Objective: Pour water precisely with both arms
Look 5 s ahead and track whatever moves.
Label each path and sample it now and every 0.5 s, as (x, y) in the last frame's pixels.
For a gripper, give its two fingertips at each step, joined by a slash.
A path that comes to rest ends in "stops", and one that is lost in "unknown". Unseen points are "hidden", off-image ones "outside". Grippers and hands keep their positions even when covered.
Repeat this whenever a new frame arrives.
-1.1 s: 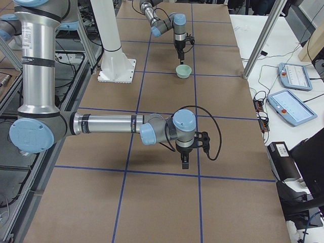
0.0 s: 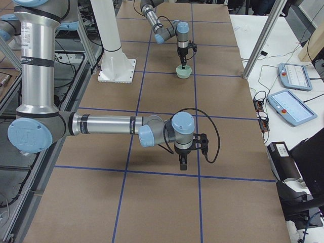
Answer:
pale green bowl: (184, 71) (185, 59) (185, 48) (183, 42) (180, 37) (178, 33) stops
robot's left gripper: (183, 68)/(184, 70) (185, 64)/(185, 64) (184, 42)/(184, 42) (180, 28)/(180, 28) (178, 30)/(178, 30) (178, 32)/(178, 32) (178, 30)/(178, 32) (183, 16)/(182, 21) (188, 1)/(186, 6) outside/(187, 3) outside/(188, 2)
robot's right gripper: (182, 150)/(183, 167) (182, 151)/(183, 168) (182, 150)/(183, 167) (182, 150)/(182, 167) (182, 149)/(182, 167) (182, 149)/(182, 167) (182, 149)/(183, 166) (181, 148)/(181, 166) (179, 150)/(179, 167) (177, 150)/(176, 168) (177, 149)/(175, 168)

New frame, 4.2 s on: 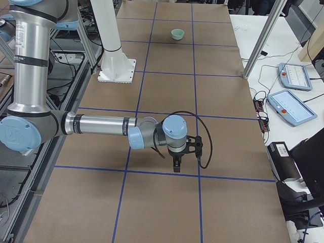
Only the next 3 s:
robot's right gripper: (178, 151)/(178, 168) (177, 151)/(176, 169) (176, 148)/(174, 166) (173, 149)/(172, 167) (172, 152)/(171, 171) stops

